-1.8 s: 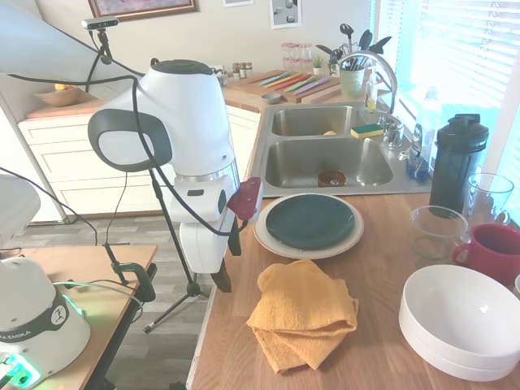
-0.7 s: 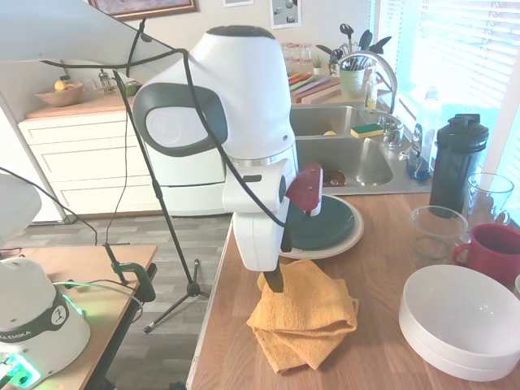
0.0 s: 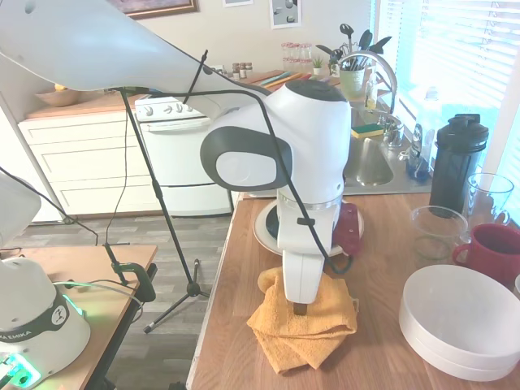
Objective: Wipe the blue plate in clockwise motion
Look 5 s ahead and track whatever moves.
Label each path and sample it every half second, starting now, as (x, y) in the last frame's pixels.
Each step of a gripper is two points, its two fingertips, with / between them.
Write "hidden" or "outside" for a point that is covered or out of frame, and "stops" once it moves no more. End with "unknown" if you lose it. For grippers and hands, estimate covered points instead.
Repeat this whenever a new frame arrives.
orange towel: (302, 315) (302, 316) (302, 316) (302, 315) (299, 300) (292, 254) (286, 183) (288, 203) (284, 217) (275, 205) (296, 203)
robot gripper: (300, 314)/(304, 275) (305, 314)/(309, 276) (306, 308)/(309, 283) (307, 300)/(308, 286) (304, 278)/(305, 272) (296, 227)/(297, 222) (290, 160)/(290, 156) (292, 188)/(292, 184) (283, 210)/(284, 206) (273, 197)/(274, 193) (299, 195)/(299, 191)

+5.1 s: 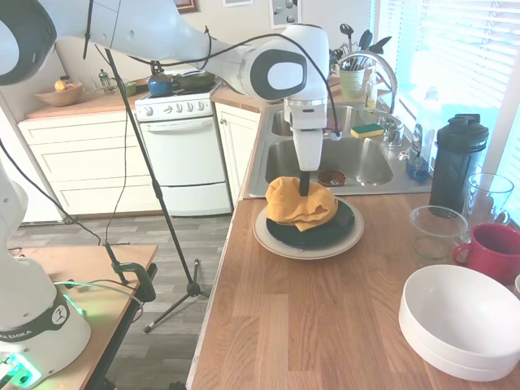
orange towel: (300, 203) (307, 215) (300, 221) (284, 213) (294, 206) (318, 214) (305, 220) (290, 215) (281, 208) (277, 217) (278, 241)
robot gripper: (304, 195)/(304, 191) (310, 209)/(310, 205) (300, 216)/(301, 212) (282, 208)/(283, 204) (295, 201)/(295, 197) (322, 211)/(322, 207) (307, 217)/(307, 213) (292, 207)/(292, 202) (286, 188)/(286, 184) (283, 187)/(284, 182) (284, 207)/(285, 202)

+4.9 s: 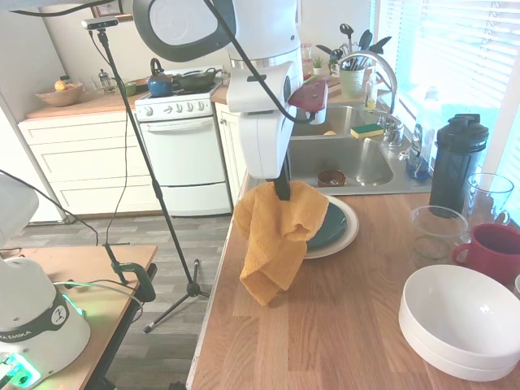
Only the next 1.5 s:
orange towel: (279, 236) (275, 262) (279, 289) (281, 291)
robot gripper: (284, 200)/(285, 195) (284, 233)/(285, 228) (290, 278)/(291, 272) (291, 281)/(292, 275)

